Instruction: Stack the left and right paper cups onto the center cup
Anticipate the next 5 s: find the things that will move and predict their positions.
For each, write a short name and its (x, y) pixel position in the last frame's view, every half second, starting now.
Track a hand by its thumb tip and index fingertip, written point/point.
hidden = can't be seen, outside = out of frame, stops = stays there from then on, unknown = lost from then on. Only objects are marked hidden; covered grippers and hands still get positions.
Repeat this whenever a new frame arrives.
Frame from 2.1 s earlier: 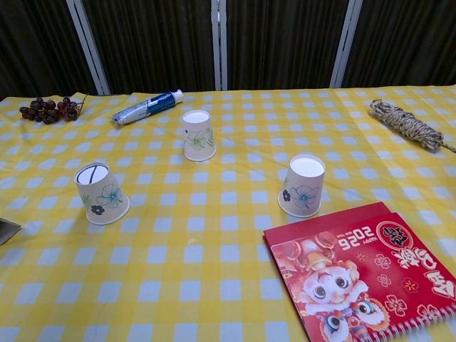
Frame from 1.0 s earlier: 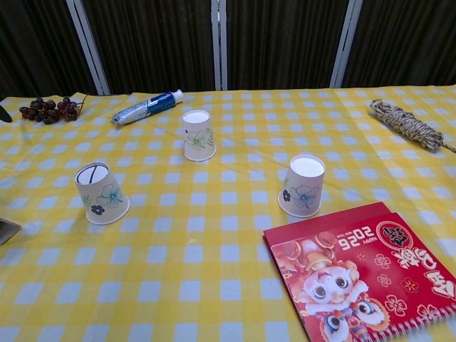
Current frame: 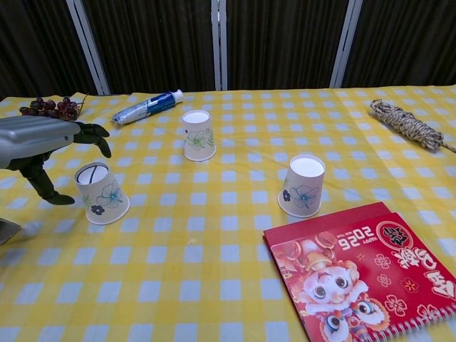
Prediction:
paper cup with black line on base: (102, 194) (101, 186) (110, 142) (143, 85) (185, 89) (190, 95) (190, 100) (199, 128) stops
left robot hand: (73, 201)/(109, 156) (85, 192)/(106, 162) (96, 149)/(113, 117) (129, 91)/(145, 55) (174, 93)/(189, 58) (179, 98)/(192, 61) (179, 103)/(192, 62) (169, 110)/(197, 49) (102, 115)/(126, 37) outside outside

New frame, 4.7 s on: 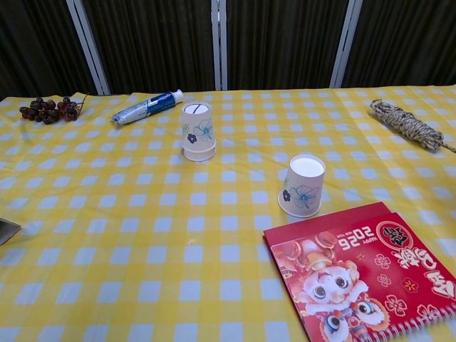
paper cup with blue flower: (302, 187) (302, 187) (302, 187) (302, 187) (298, 178) (276, 136) (241, 89) (214, 85) (195, 89) (192, 91) (200, 118)
right robot hand: outside outside (304, 188)/(272, 141) (303, 189)/(281, 155) (299, 183)/(286, 160) (277, 140)/(266, 117) (240, 93)/(233, 66) (211, 90)/(204, 62) (190, 94)/(184, 66) (187, 98)/(179, 67) (196, 92)/(177, 42)

